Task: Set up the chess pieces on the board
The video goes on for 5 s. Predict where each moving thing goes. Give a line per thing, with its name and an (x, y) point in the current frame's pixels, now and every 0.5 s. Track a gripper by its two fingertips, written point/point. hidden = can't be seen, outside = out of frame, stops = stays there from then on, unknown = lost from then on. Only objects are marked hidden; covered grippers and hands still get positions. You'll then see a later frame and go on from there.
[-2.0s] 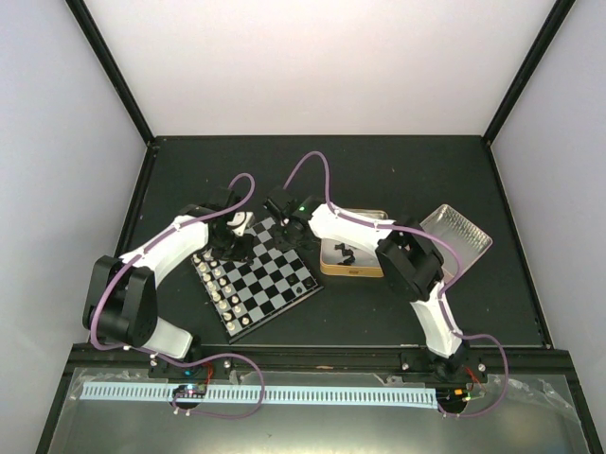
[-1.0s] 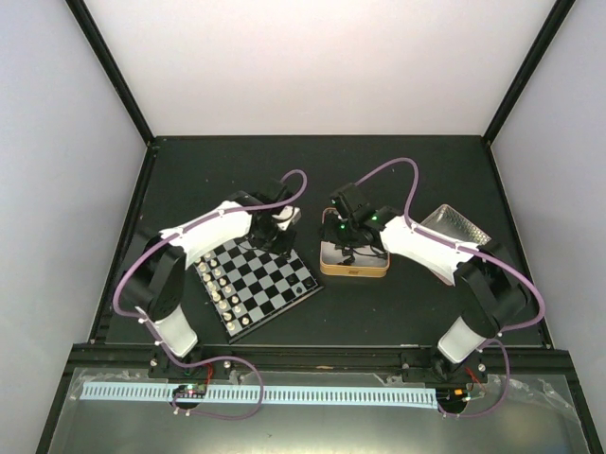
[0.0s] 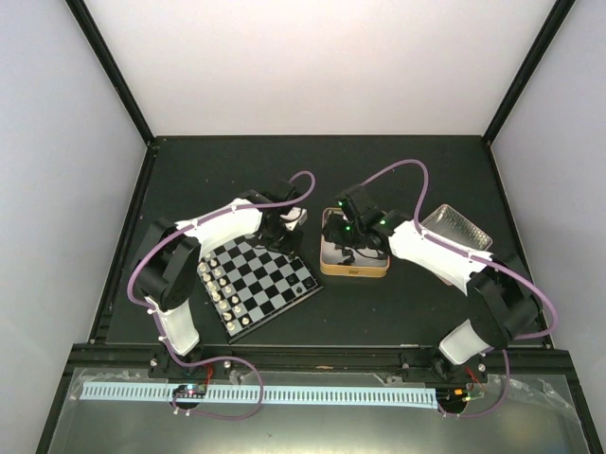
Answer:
black chess pawn: hidden hidden hidden hidden hidden hidden hidden hidden (338, 234) (327, 230) (305, 234)
left gripper: (293, 253)/(289, 256) (294, 252)/(287, 257) (294, 251)/(286, 257) (280, 242)/(274, 250) (241, 225)/(239, 241) (234, 208)/(233, 237) (235, 207)/(235, 237) (238, 208)/(238, 237) (268, 220)/(268, 240) (296, 221)/(291, 234) (279, 211)/(280, 227)
right gripper: (327, 240)/(325, 224) (331, 243)/(329, 227) (332, 243)/(330, 228) (341, 245)/(341, 229) (349, 248)/(348, 233) (353, 247)/(351, 235) (349, 242)/(347, 236) (347, 240)/(346, 236) (340, 237)/(339, 233) (327, 232)/(327, 228) (307, 236)/(306, 232)

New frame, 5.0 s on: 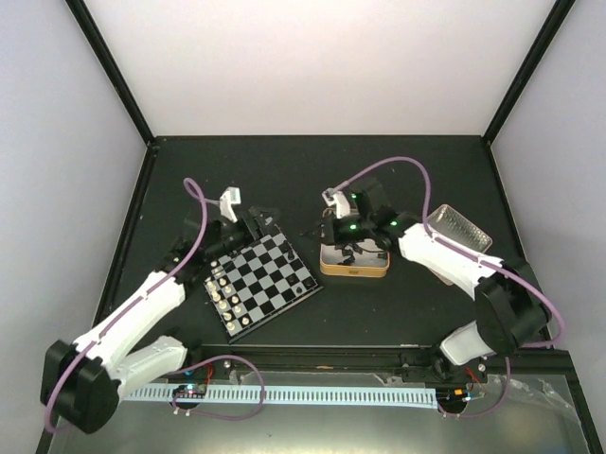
black chess pawn: (304, 235) (287, 262) (286, 270) stops
black chess pawn: (348, 253) hidden hidden hidden hidden hidden (348, 253) (348, 253) (348, 253) (348, 249) (344, 232)
left gripper: (277, 210)/(279, 227) (231, 214)/(239, 240) (219, 219)/(228, 246) (221, 221)/(229, 247) (222, 221)/(230, 248) (225, 221)/(233, 248) (229, 221)/(237, 249) (233, 222)/(240, 249) (234, 222)/(240, 250) (240, 223)/(246, 249) (276, 223)/(275, 240)
right gripper: (306, 236)/(305, 233) (288, 265)/(285, 261) (287, 273)/(283, 270) (287, 274)/(282, 270) (286, 276)/(280, 270) (306, 262)/(300, 254) (330, 245)/(327, 234) (346, 249)/(342, 240) (349, 254)/(344, 249) (349, 251)/(346, 247) (345, 234)/(342, 230)

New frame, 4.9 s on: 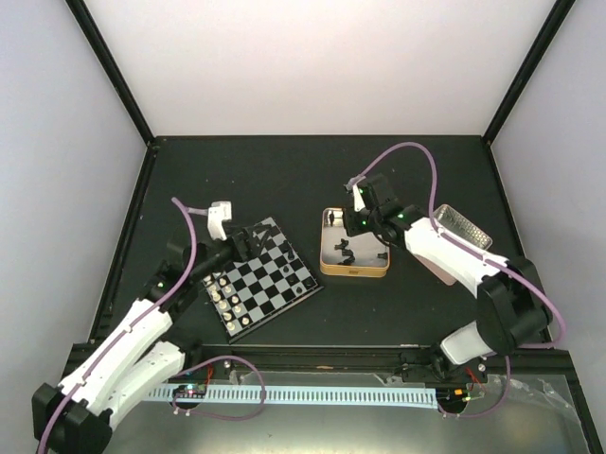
black chess pawn: (347, 233) (323, 228) (297, 235) (282, 237) (280, 233) (282, 221) (278, 219) (283, 275) (277, 284) hidden hidden
left gripper: (272, 225)/(271, 243) (303, 213)/(300, 220) (290, 225)/(287, 234) (280, 230)/(277, 239) (274, 226)/(270, 234) (269, 216)/(269, 223) (269, 211)/(269, 218) (270, 212)/(270, 217) (245, 241)/(244, 246) (229, 257)/(227, 261) (228, 258)/(226, 262)
right gripper: (348, 235)/(346, 231) (323, 230)/(322, 226) (298, 237)/(297, 233) (282, 239)/(282, 235) (281, 235)/(281, 230) (284, 220)/(285, 214) (282, 219)/(283, 208) (278, 226)/(279, 215) (274, 261)/(267, 246) (272, 296)/(262, 282) (274, 304)/(265, 291)

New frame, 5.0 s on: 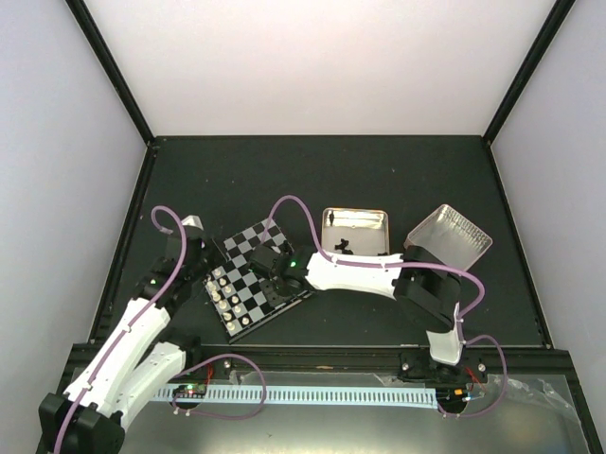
left gripper: (228, 258)/(226, 262) (228, 259)/(226, 263) (228, 260)/(226, 264) (229, 260)/(227, 264) (232, 258)/(230, 262) (246, 242)/(243, 246) (265, 227)/(261, 230) (270, 226)/(266, 230) (272, 227)/(268, 231) (273, 227)/(266, 232) (251, 228)/(245, 235)
right gripper: (275, 305)/(265, 291) (277, 307)/(268, 295) (280, 309)/(271, 296) (282, 309)/(273, 298) (284, 306)/(275, 294) (292, 281)/(283, 266) (297, 278)/(288, 263) (297, 277)/(289, 262) (298, 278)/(289, 262) (298, 279)/(289, 264) (286, 278)/(275, 262)

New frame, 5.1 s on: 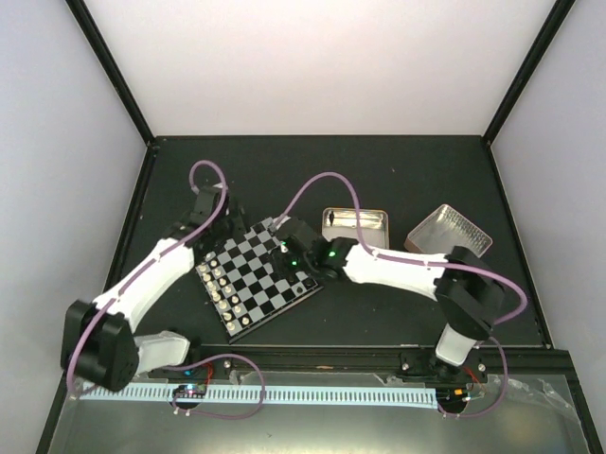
black chess pawn: (272, 291) hidden hidden hidden hidden hidden (262, 259) (261, 257) (261, 255) (259, 250) (258, 245)
left gripper: (245, 228)/(239, 236) (238, 248)/(230, 258) (239, 250)/(231, 260) (237, 251)/(229, 262) (235, 251)/(227, 264) (236, 249)/(228, 266) (260, 251)/(253, 262) (263, 252)/(258, 259) (265, 252)/(262, 256) (261, 247)/(259, 251) (261, 245)/(258, 248)
right gripper: (282, 278)/(272, 261) (268, 299)/(259, 288) (267, 300)/(259, 291) (265, 299)/(259, 293) (264, 299)/(260, 295) (267, 296)/(264, 292) (263, 263)/(262, 258) (262, 262)/(261, 257) (261, 261)/(261, 256) (283, 263)/(280, 247) (310, 260)/(306, 240)

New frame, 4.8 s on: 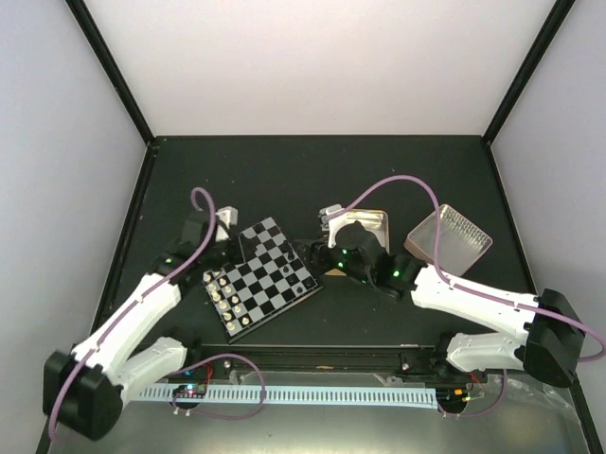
left gripper: (258, 242)/(256, 247) (268, 250)/(263, 252) (270, 244)/(265, 246) (270, 244)/(265, 246) (271, 243)/(263, 246) (270, 239)/(261, 245) (263, 233)/(256, 244) (259, 227)/(254, 243) (253, 219)/(249, 242) (248, 217)/(244, 243) (248, 221)/(245, 245)
right gripper: (302, 262)/(297, 242) (327, 257)/(322, 236) (335, 255)/(331, 235) (335, 255)/(331, 235) (333, 254)/(330, 233) (335, 252)/(331, 232) (337, 250)/(333, 234) (335, 246)/(331, 233) (329, 241)/(326, 231) (331, 244)/(327, 235) (329, 244)/(326, 236)

